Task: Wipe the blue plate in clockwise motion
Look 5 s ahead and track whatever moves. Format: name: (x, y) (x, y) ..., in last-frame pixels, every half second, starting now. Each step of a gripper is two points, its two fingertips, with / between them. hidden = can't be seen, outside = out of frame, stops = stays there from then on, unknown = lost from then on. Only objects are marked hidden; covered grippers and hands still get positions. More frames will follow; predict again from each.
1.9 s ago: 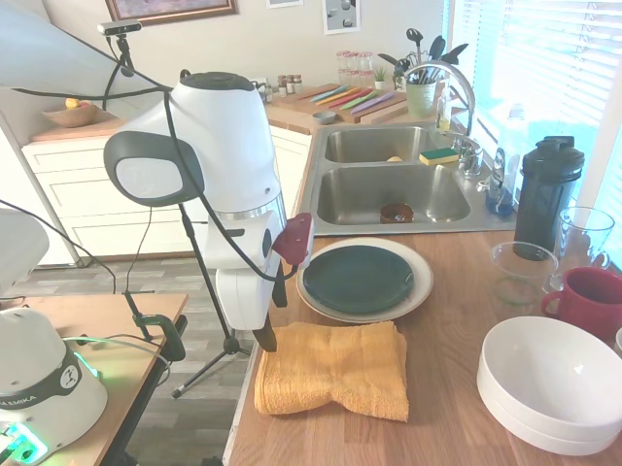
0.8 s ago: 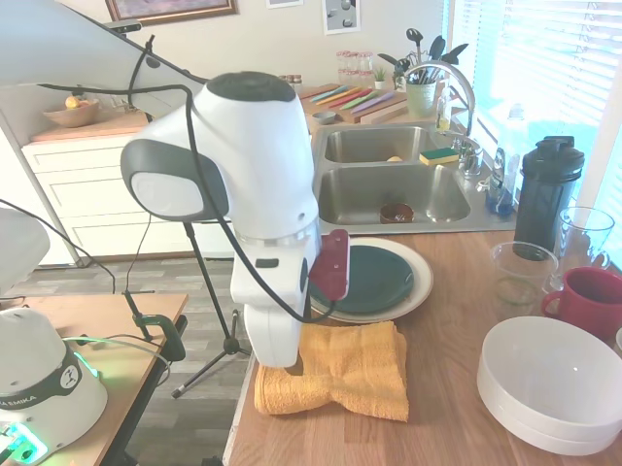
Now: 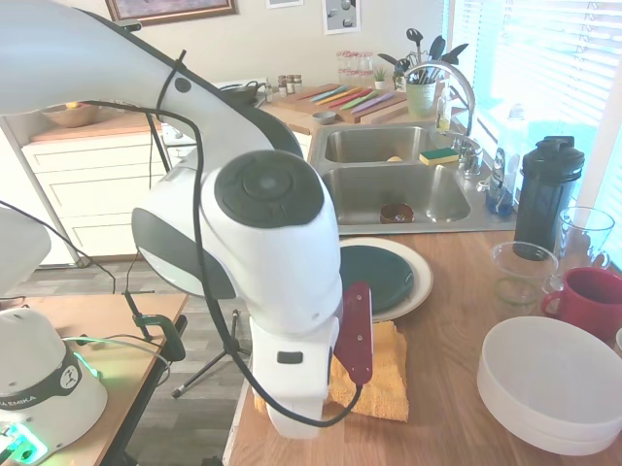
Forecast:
yellow towel: (333, 369) (333, 369) (333, 369) (334, 367) (335, 365) (335, 362) (335, 361) (337, 365) (333, 359) (331, 299) (335, 246)
gripper: (312, 403)/(316, 344) (315, 416)/(322, 355) (324, 401)/(327, 342) (329, 383)/(328, 328) (328, 384)/(329, 328) (328, 385)/(329, 339) (327, 381)/(328, 355) (327, 371)/(327, 370) (324, 353)/(324, 353) (319, 287)/(319, 287) (319, 208)/(319, 208)

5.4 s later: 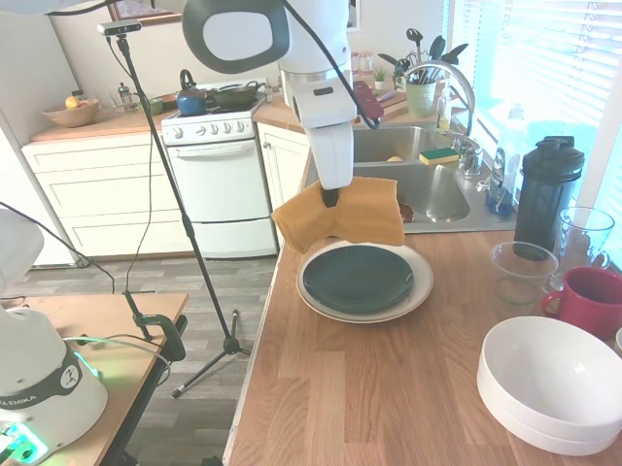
yellow towel: (341, 214) (351, 230) (361, 247) (371, 264) (361, 266) (350, 267) (342, 263) (351, 256) (369, 263) (374, 266) (365, 256)
gripper: (332, 200)/(332, 200) (349, 219)/(349, 219) (357, 251)/(357, 251) (376, 270)/(376, 270) (397, 285)/(397, 285) (364, 288)/(364, 288) (338, 273)/(338, 273) (346, 261)/(346, 261) (371, 274)/(371, 274) (374, 277)/(374, 277) (362, 256)/(362, 256)

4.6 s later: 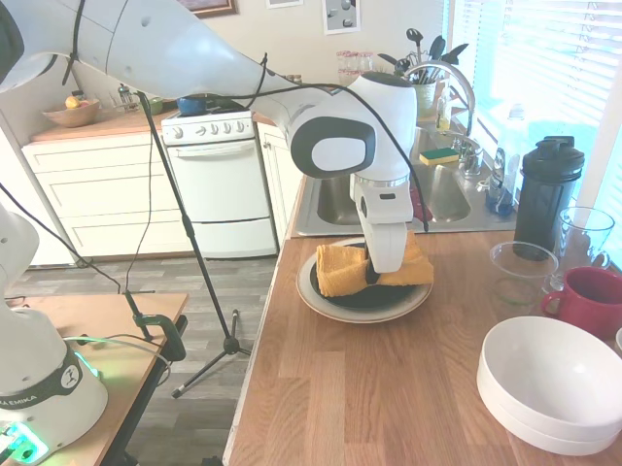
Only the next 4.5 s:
yellow towel: (373, 266) (363, 253) (352, 237) (343, 287) (343, 322) (349, 348) (351, 367) (350, 374) stops
gripper: (373, 276)/(373, 276) (359, 249)/(359, 249) (341, 225)/(341, 225) (333, 264)/(333, 264) (336, 324)/(336, 324) (345, 363)/(345, 363) (345, 373)/(345, 373) (344, 378)/(344, 378) (344, 390)/(345, 370) (349, 426)/(353, 374)

